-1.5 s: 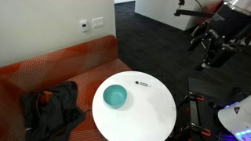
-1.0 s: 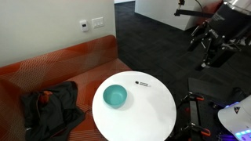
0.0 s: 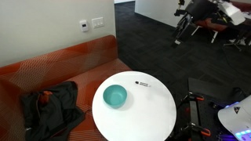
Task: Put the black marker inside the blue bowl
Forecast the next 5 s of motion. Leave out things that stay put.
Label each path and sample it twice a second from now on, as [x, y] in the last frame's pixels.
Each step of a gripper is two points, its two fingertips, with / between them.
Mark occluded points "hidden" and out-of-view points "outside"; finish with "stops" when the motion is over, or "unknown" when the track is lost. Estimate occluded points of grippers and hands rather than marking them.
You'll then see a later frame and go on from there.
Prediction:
gripper: [172, 37]/[172, 46] [162, 44]/[158, 52] [157, 55]/[153, 63] [158, 61]/[154, 68] [158, 62]/[154, 70] [153, 65]/[149, 73] [150, 69]/[146, 77] [148, 72]/[145, 80] [148, 75]/[147, 83] [147, 77]/[146, 85] [146, 78]/[145, 86]

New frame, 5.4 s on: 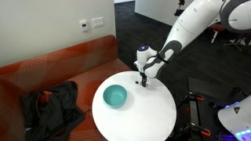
black marker: [143, 84] [142, 83] [142, 81] [138, 76] [136, 75] [134, 80] [133, 84] [130, 87] [124, 89] [118, 91] [115, 94]
gripper: [145, 79]/[144, 86] [145, 82]/[144, 84] [144, 81]/[144, 83] [140, 75]/[140, 76] [139, 74]/[138, 76] [136, 80]/[136, 82] [135, 83]/[136, 85] [132, 85]/[133, 87] [125, 88]/[126, 90] [120, 88]/[121, 90] [119, 91]/[121, 93]

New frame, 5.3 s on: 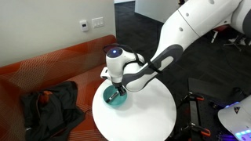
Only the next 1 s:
gripper: [117, 88]/[121, 95] [116, 78]/[122, 89] [123, 75]/[130, 87]

